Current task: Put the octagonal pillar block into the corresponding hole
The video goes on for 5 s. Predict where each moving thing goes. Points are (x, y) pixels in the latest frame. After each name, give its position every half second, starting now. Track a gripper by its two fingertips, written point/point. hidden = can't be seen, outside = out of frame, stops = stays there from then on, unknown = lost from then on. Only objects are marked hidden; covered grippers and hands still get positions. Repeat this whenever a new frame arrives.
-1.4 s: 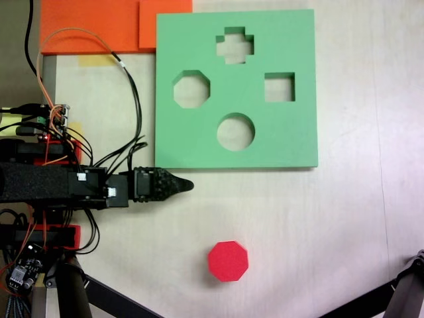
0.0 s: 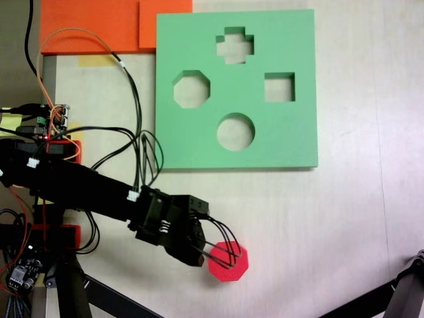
red octagonal pillar block: (228, 261) (228, 261) (228, 261) (228, 261) (230, 260) (226, 259) (222, 197) (206, 119) (197, 81) (194, 80) (191, 81)
black robot gripper: (200, 264)/(201, 235) (208, 269)/(211, 237) (215, 275)/(221, 239) (222, 279)/(230, 241) (225, 277)/(233, 241) (222, 276)/(230, 241) (218, 214)/(219, 177) (206, 136)/(197, 100) (199, 97)/(185, 62) (197, 95)/(182, 62) (193, 97)/(180, 63)

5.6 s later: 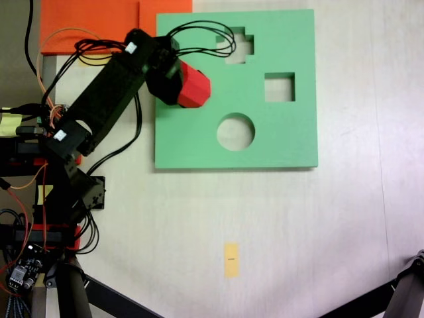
black robot gripper: (185, 99)/(178, 65) (187, 99)/(181, 65) (187, 100)/(184, 65) (187, 100)/(184, 65) (184, 101)/(183, 65) (187, 101)/(185, 66) (189, 102)/(186, 65) (187, 100)/(182, 64) (184, 99)/(176, 64) (187, 99)/(180, 65) (186, 107)/(184, 64)

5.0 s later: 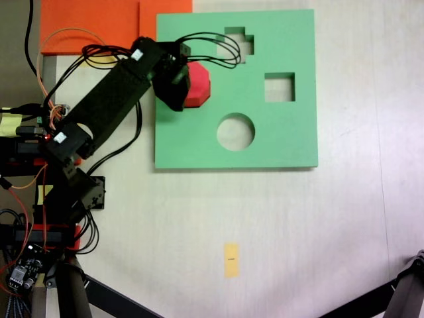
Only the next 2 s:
black robot gripper: (186, 107)/(184, 64) (207, 144)/(206, 133) (205, 165)/(205, 161) (199, 183)/(199, 179) (192, 200)/(192, 197)

